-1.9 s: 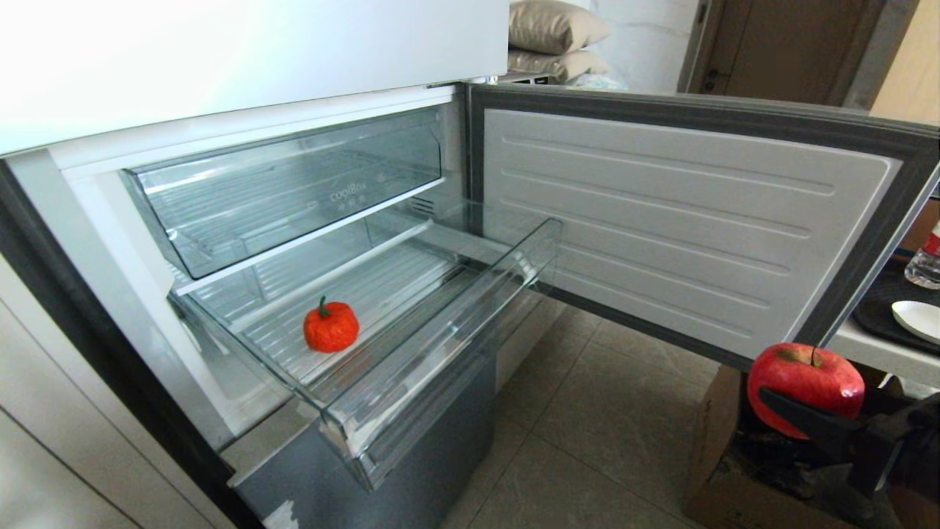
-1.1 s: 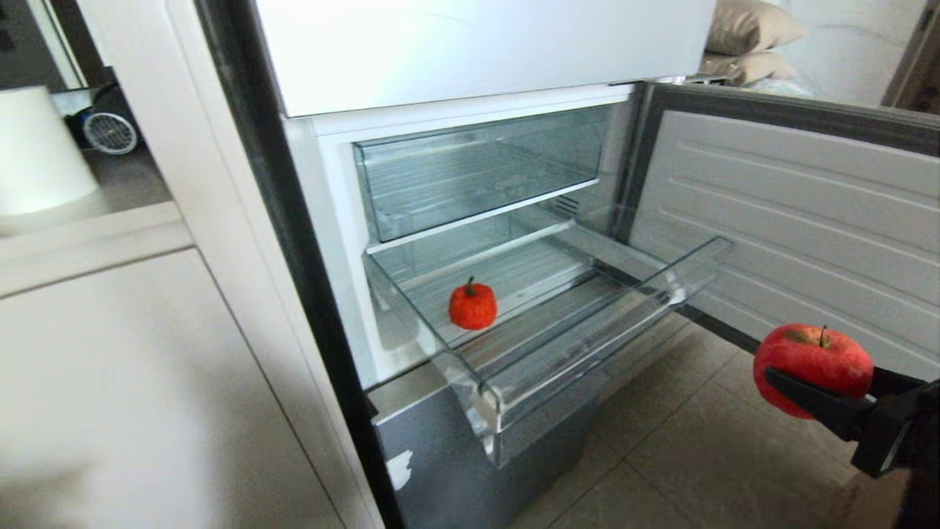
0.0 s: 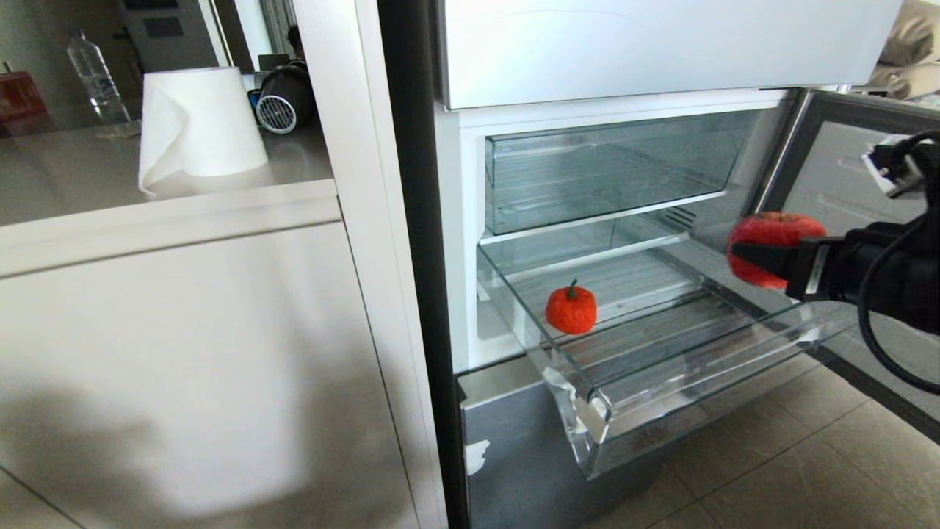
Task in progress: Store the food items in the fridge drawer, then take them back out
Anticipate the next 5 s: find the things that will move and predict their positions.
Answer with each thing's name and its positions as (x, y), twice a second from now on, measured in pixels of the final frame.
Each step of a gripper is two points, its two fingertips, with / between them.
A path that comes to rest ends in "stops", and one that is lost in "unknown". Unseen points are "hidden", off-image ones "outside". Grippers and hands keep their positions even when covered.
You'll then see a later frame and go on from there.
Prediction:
red apple: (777, 250) (701, 243) (649, 255) (628, 270) (628, 277) (630, 279) (630, 279) (630, 279) (624, 275) (617, 269) (584, 244)
small orange pumpkin: (571, 309) (571, 309) (571, 309) (571, 309) (571, 309) (571, 309) (571, 309) (571, 309) (566, 304) (559, 297) (532, 267)
clear plastic fridge drawer: (651, 323) (651, 323) (651, 323) (651, 323) (651, 323) (651, 323) (651, 323) (651, 323) (644, 317) (637, 309) (606, 279)
robot's right gripper: (733, 244)/(785, 243) (667, 236)/(712, 236) (617, 253)/(658, 250) (600, 266)/(640, 264) (595, 267)/(646, 264) (625, 244)/(671, 241) (738, 250)/(739, 250) (876, 404)/(879, 404) (810, 421)/(812, 421) (714, 375)/(716, 375) (653, 313)/(654, 313)

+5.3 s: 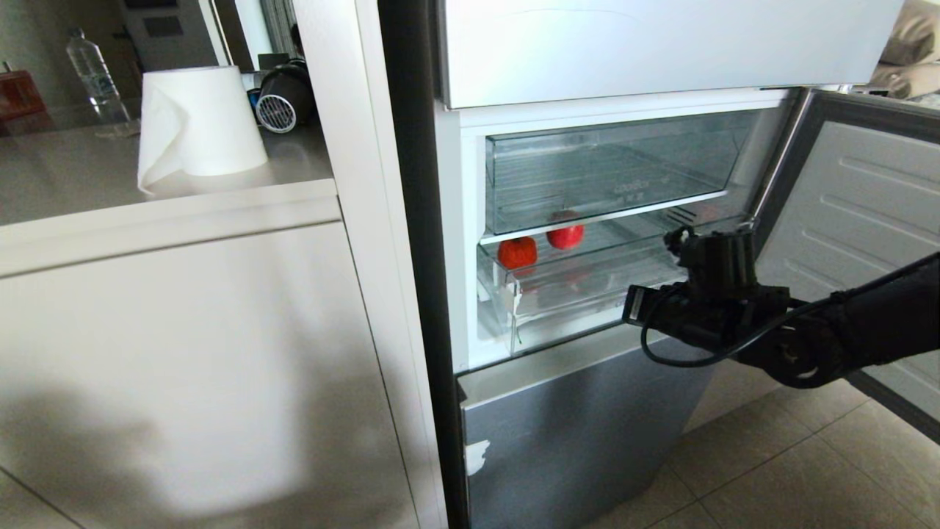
red apple: (566, 231) (557, 226) (552, 223) (552, 223) (552, 223) (552, 223) (552, 223) (501, 224) (401, 228) (333, 235) (333, 235)
small orange pumpkin: (517, 253) (510, 246) (505, 242) (505, 242) (505, 242) (505, 242) (505, 242) (454, 246) (352, 257) (280, 267) (280, 267)
clear plastic fridge drawer: (590, 263) (584, 258) (580, 254) (580, 254) (580, 254) (580, 254) (580, 254) (525, 254) (418, 257) (345, 264) (345, 264)
silver fridge door: (918, 272) (918, 272) (918, 272) (918, 272) (918, 272) (918, 272) (918, 272) (875, 262) (780, 243) (701, 229) (701, 229)
robot's right gripper: (629, 298)/(630, 299) (619, 292)/(620, 292) (608, 292)/(609, 292) (707, 338)/(709, 338) (905, 496)/(907, 496) outside outside outside outside outside outside

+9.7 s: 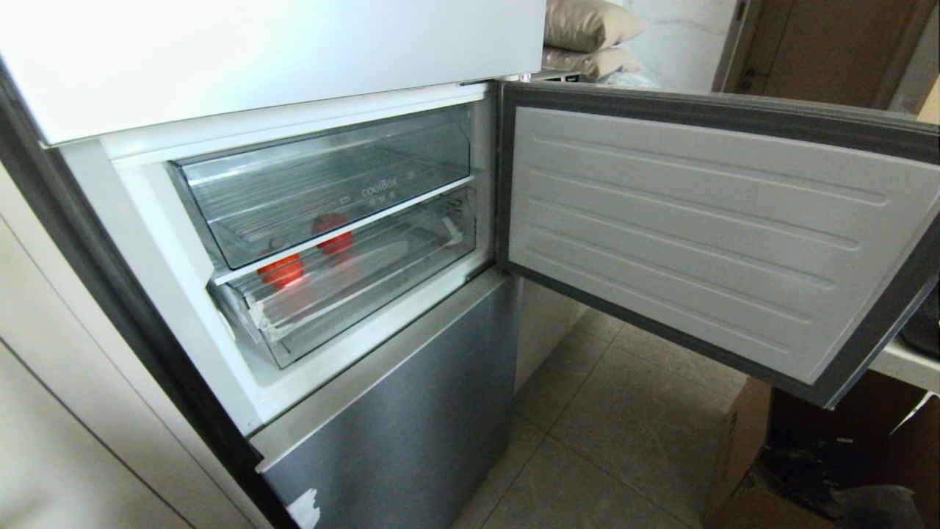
silver fridge door: (701, 231) (693, 252) (667, 279) (557, 279) (448, 279) (357, 265) (338, 251) stops
robot's right gripper: outside outside (880, 252)/(878, 254) (707, 238)/(707, 239) (522, 212)/(522, 213) (453, 237)/(454, 238) (441, 245)/(442, 245) (491, 298)/(492, 298) (809, 379)/(810, 378) outside outside

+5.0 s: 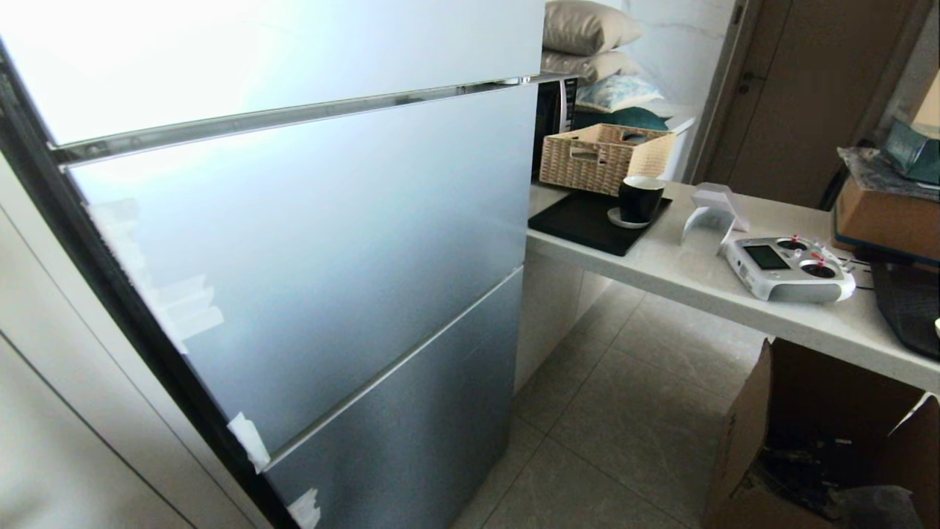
silver fridge door: (338, 251) (338, 251) (338, 251) (338, 251) (338, 251) (338, 251) (339, 251) (350, 258) (410, 283) (485, 299) (572, 269)
robot's left gripper: outside outside outside (31, 285)/(35, 284) (72, 238)/(76, 237) (112, 236)/(115, 235) (155, 257)/(157, 257) (174, 271)/(177, 271) (233, 312)/(235, 312) (212, 414)/(212, 416) (85, 334)/(88, 334)

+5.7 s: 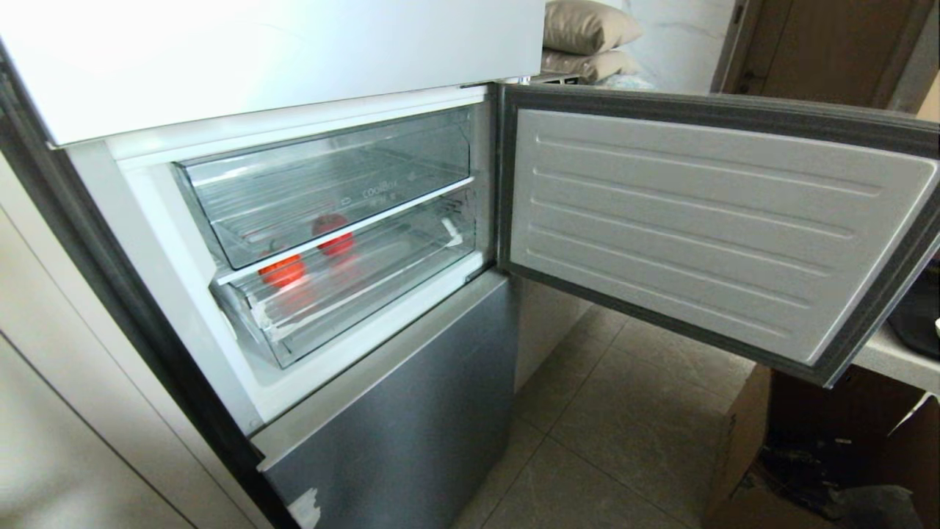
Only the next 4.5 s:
red apple: (333, 235) (333, 235) (333, 235) (434, 225) (561, 225) (680, 237) (686, 238) (691, 239) stops
small orange pumpkin: (280, 267) (280, 267) (280, 267) (387, 251) (511, 242) (626, 251) (631, 253) stops
clear plastic fridge drawer: (345, 264) (345, 264) (345, 264) (454, 253) (590, 256) (730, 275) (737, 277) (744, 279) stops
silver fridge door: (701, 223) (700, 229) (698, 238) (808, 266) (904, 289) (933, 338) stops
robot's right gripper: outside outside outside outside outside outside outside (905, 422)/(929, 416) (708, 363)/(759, 348) (664, 324)/(731, 317)

